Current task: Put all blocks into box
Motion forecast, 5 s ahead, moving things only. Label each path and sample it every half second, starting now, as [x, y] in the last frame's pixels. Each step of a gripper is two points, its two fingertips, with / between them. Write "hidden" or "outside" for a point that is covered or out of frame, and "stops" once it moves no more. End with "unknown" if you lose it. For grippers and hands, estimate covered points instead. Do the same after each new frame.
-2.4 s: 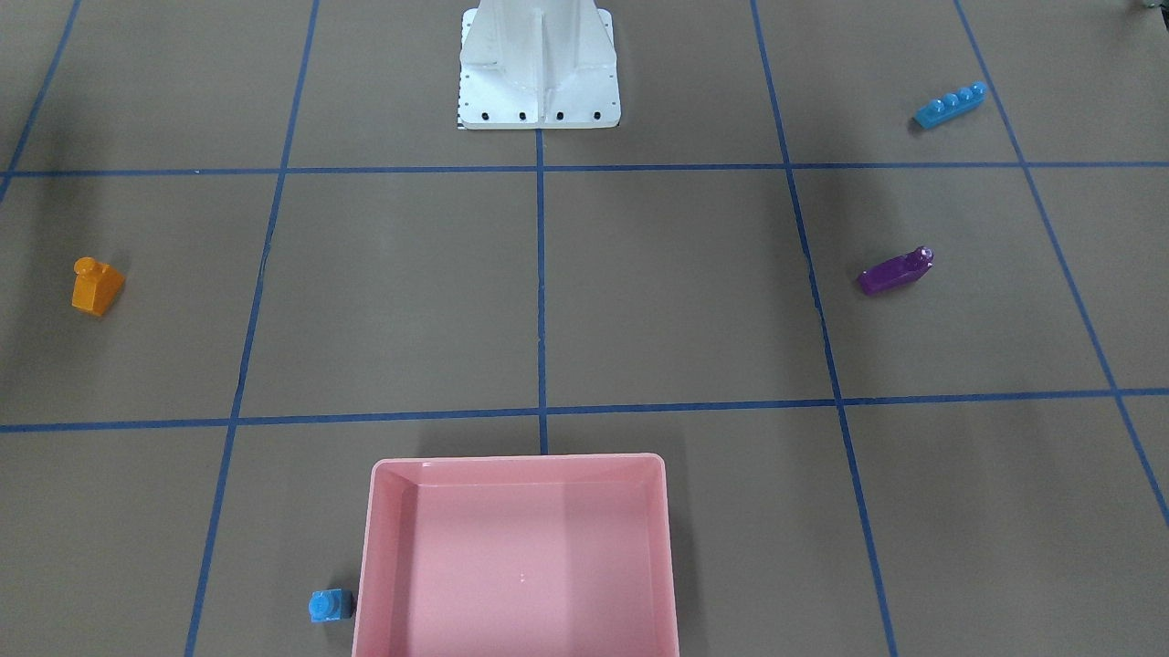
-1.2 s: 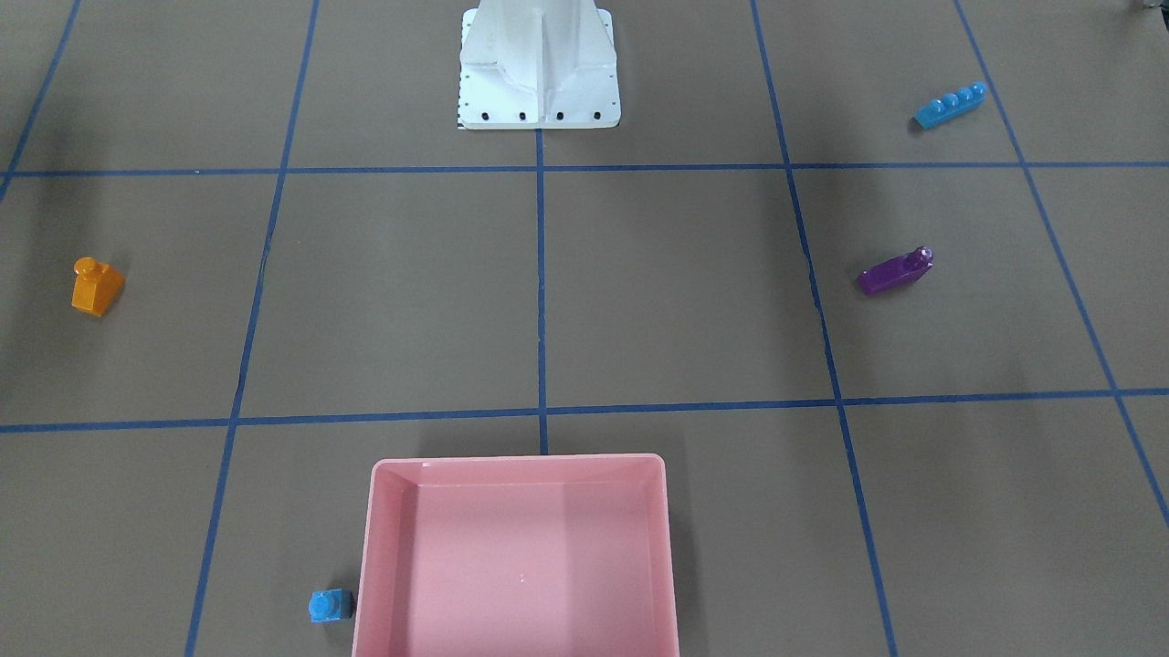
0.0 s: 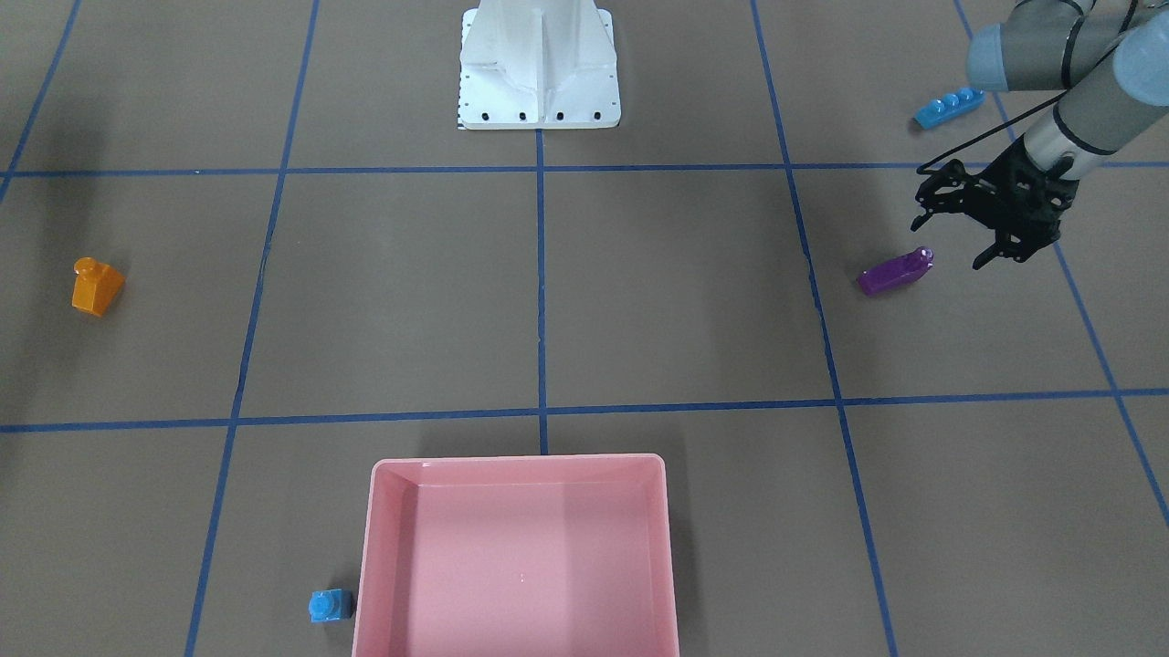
purple block: [895, 270] [895, 273] [895, 276] [894, 280] [814, 304] [736, 335] [675, 411] [613, 487] [577, 534] stops
orange block: [97, 287] [97, 287] [97, 287] [97, 287] [97, 287] [97, 287] [97, 287] [97, 287] [97, 287] [97, 287] [132, 323]
robot's left gripper: [973, 266]/[916, 231] [937, 282]/[889, 242] [914, 297]/[871, 259] [896, 293]/[879, 278] [853, 303]/[831, 291] [735, 341]/[709, 331] [614, 426]/[584, 417] [591, 522]/[560, 515] [594, 544]/[564, 538] [608, 546]/[543, 534] [608, 537]/[530, 522]
robot's right gripper: outside outside outside outside [14, 216]/outside [62, 230]/outside [88, 261]/[22, 262] [123, 271]/[58, 271] [140, 278]/[75, 279] [136, 284]/[72, 284] [111, 290]/[85, 290]

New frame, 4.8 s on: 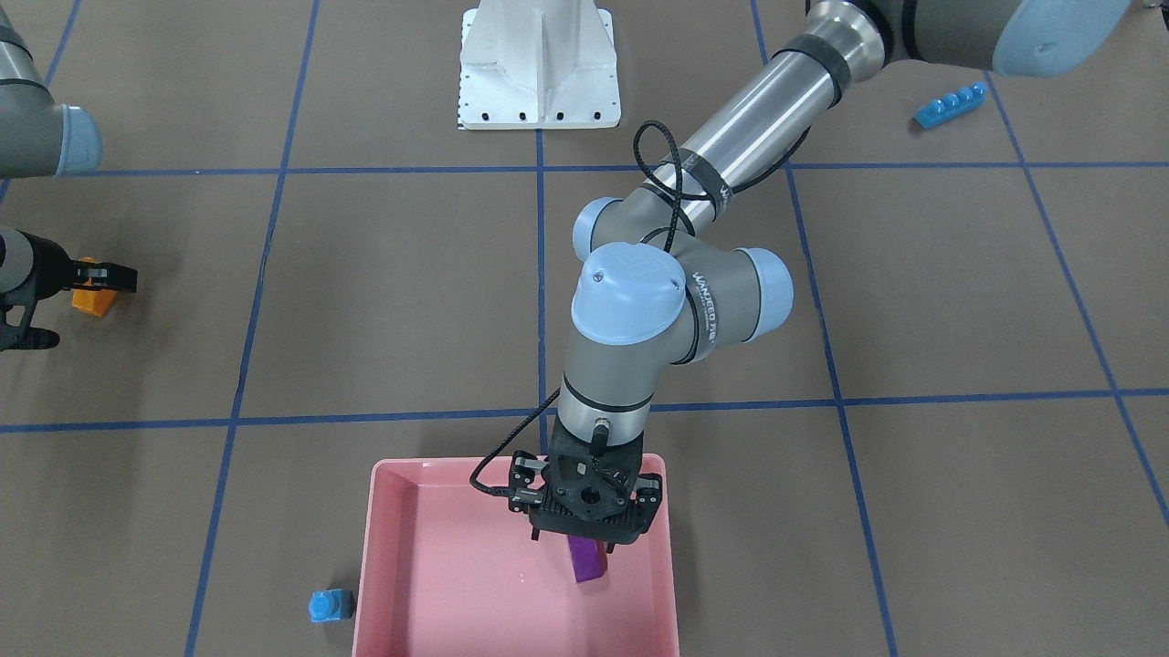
orange block: [97, 287] [168, 360] [243, 430] [354, 482] [464, 533] [504, 551] stops
long blue block: [950, 106] [950, 106] [950, 106] [950, 106] [950, 106] [950, 106] [950, 106] [948, 106] [945, 107] [921, 136] [882, 184]
robot's left gripper: [608, 545]/[538, 533] [632, 506]/[550, 490] [759, 402]/[685, 380] [900, 290]/[833, 269] [999, 212]/[932, 195] [1037, 167]/[980, 142] [989, 134]/[950, 97] [964, 125]/[931, 91] [953, 118]/[939, 104] [926, 124]/[912, 113] [885, 195]/[868, 185]
robot's right gripper: [122, 288]/[78, 287] [125, 316]/[98, 315] [258, 441]/[230, 436] [414, 553]/[384, 545] [498, 555]/[451, 543] [526, 546]/[443, 528] [446, 523]/[367, 507] [373, 495]/[301, 482] [299, 467]/[231, 456] [161, 412]/[96, 406] [46, 322]/outside

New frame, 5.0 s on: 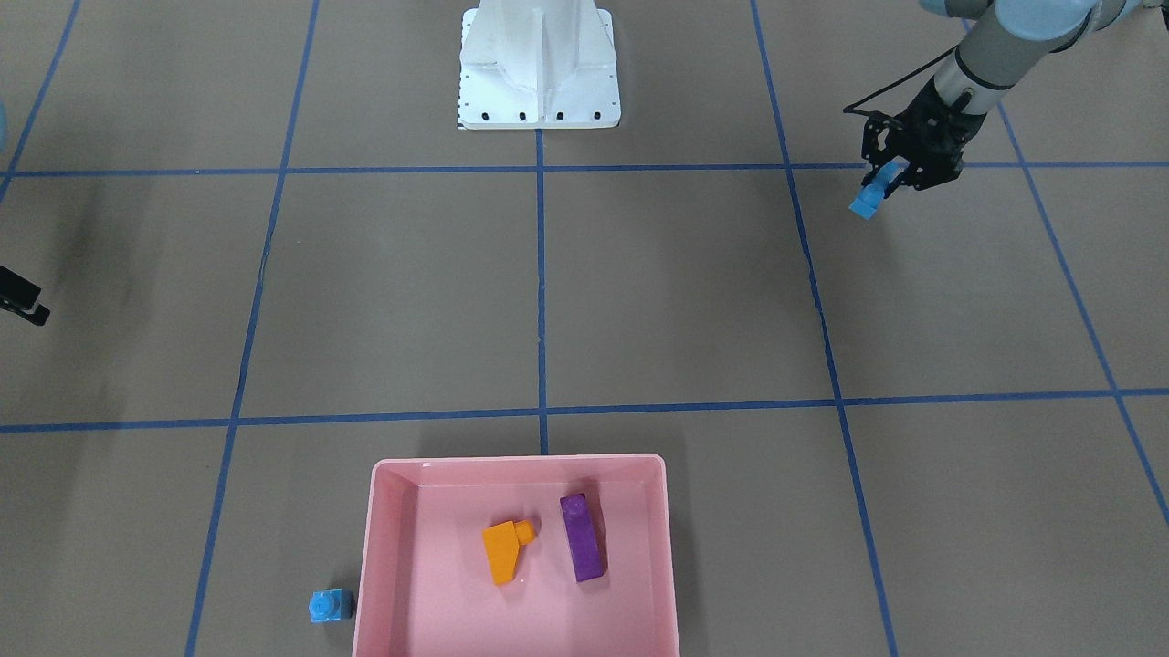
long blue block: [880, 186] [775, 287] [673, 390] [613, 509] [564, 604] stops
robot's left gripper: [882, 199]/[865, 189] [812, 274]/[789, 265] [682, 383]/[655, 376] [598, 528]/[568, 525] [578, 594]/[547, 593] [578, 594]/[531, 592] [582, 549]/[488, 544] [709, 458]/[625, 446] [908, 378]/[830, 357] [1045, 327]/[968, 305] [1117, 258]/[1045, 244]
robot's right gripper: [42, 318]/outside outside outside outside outside outside outside outside outside [18, 325]/outside [222, 447]/[194, 445]

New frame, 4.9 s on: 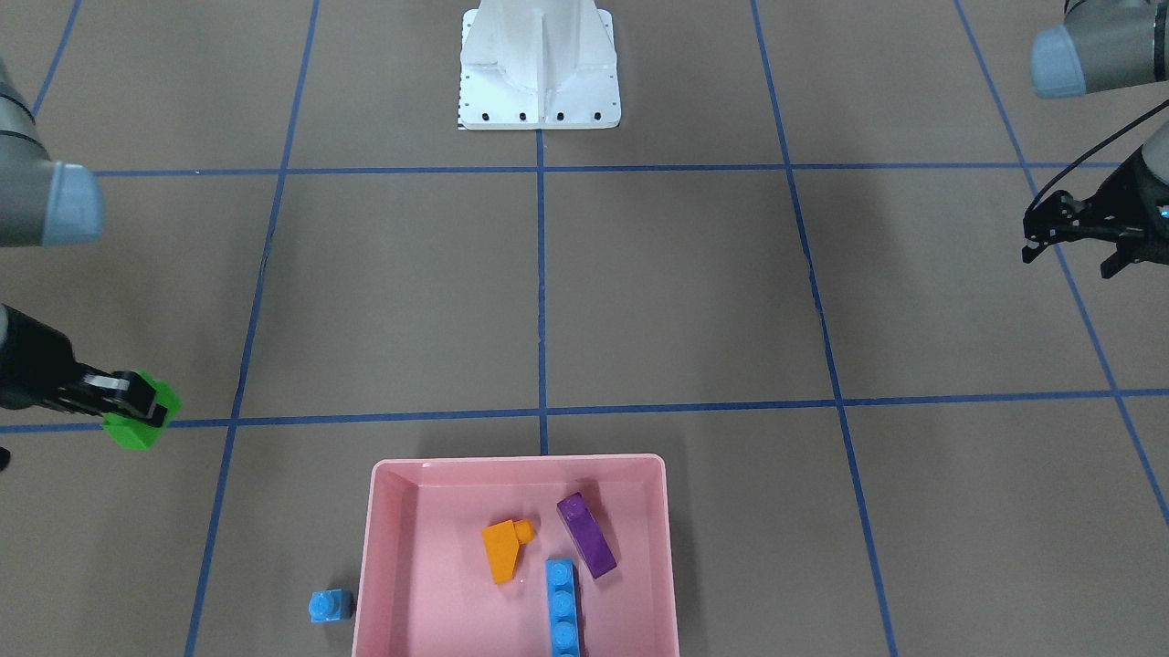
green block: [141, 411] [340, 487] [485, 538] [535, 547] stops
small blue block: [329, 606] [329, 606] [329, 606] [329, 606] [329, 606] [329, 606] [329, 606] [329, 606] [327, 606] [312, 610] [307, 617]
robot's left gripper: [1103, 271]/[1030, 257] [1137, 224]/[1067, 209] [1141, 213]/[1071, 197] [1143, 211]/[1072, 197] [1143, 211]/[1072, 196] [1143, 210]/[1071, 195] [1143, 209]/[1071, 193] [1142, 201]/[1071, 185] [1142, 195]/[1070, 178] [1142, 190]/[1070, 173] [1142, 185]/[1069, 168]
robot's right gripper: [168, 421]/[142, 420] [389, 508]/[359, 501] [503, 540]/[473, 530] [446, 581]/[367, 557] [284, 621]/[209, 592] [310, 591]/[241, 566] [334, 584]/[266, 562] [346, 588]/[278, 568] [354, 588]/[290, 572] [335, 589]/[310, 583] [310, 602]/[310, 602]

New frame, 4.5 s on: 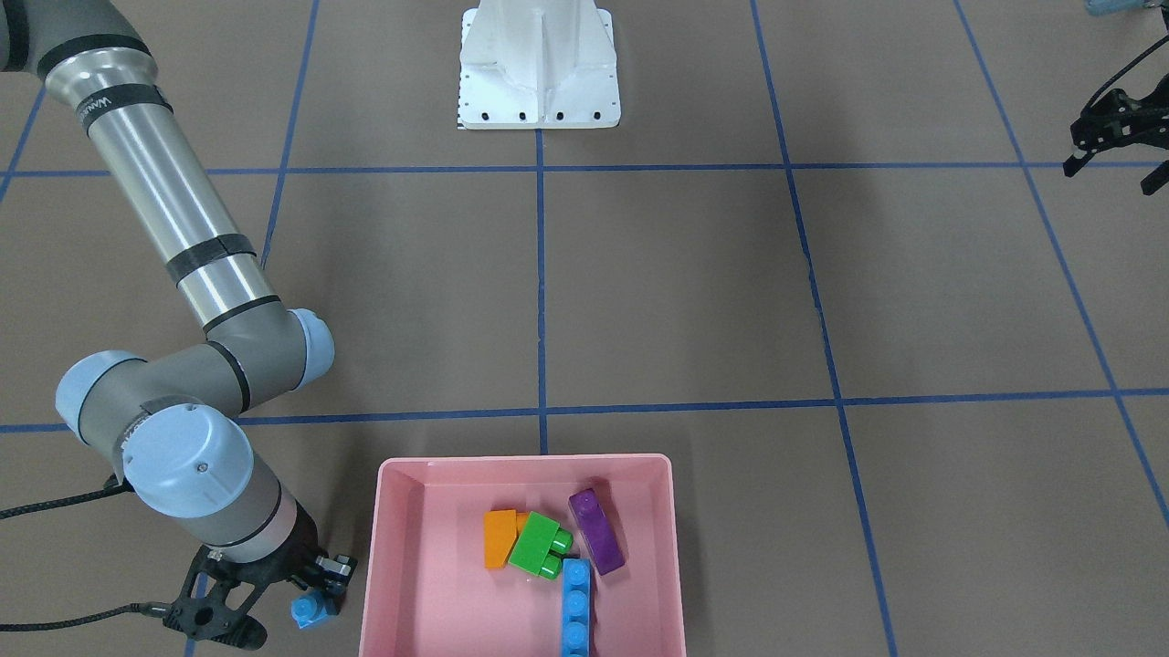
small blue block: [312, 610] [308, 616] [303, 623] [299, 628] [299, 628] [300, 628] [303, 629] [335, 619] [386, 601] [490, 551] [490, 551]
robot's right gripper: [336, 589]/[309, 582] [311, 601]/[311, 601] [318, 610]/[284, 605] [326, 609]/[245, 611] [325, 607]/[244, 610] [334, 615]/[261, 619] [330, 619]/[287, 622] [340, 642]/[308, 645] [421, 583]/[386, 582] [528, 522]/[458, 519] [481, 387]/[397, 385]

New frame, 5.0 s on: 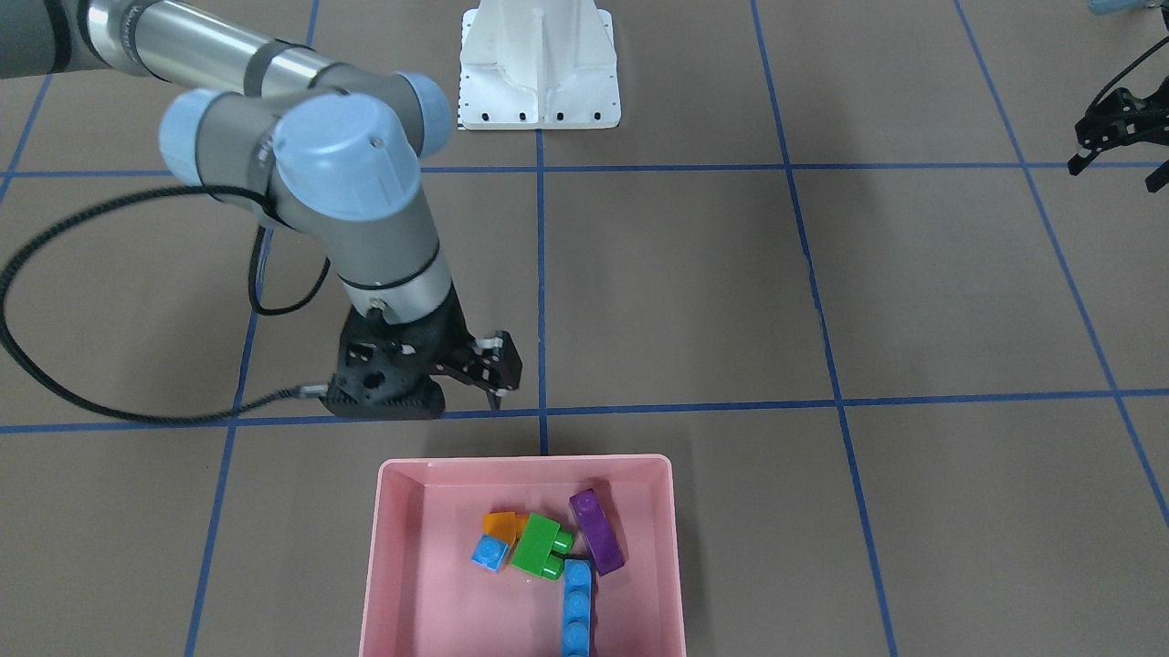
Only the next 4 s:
robot's left gripper: [1152, 187]/[1080, 171] outside/[1141, 175] outside/[1147, 173] outside/[1145, 169] outside/[1143, 164] outside/[1158, 158] stops
robot's right gripper: [474, 381]/[390, 378] [279, 281]/[197, 277] [27, 252]/outside outside outside stops

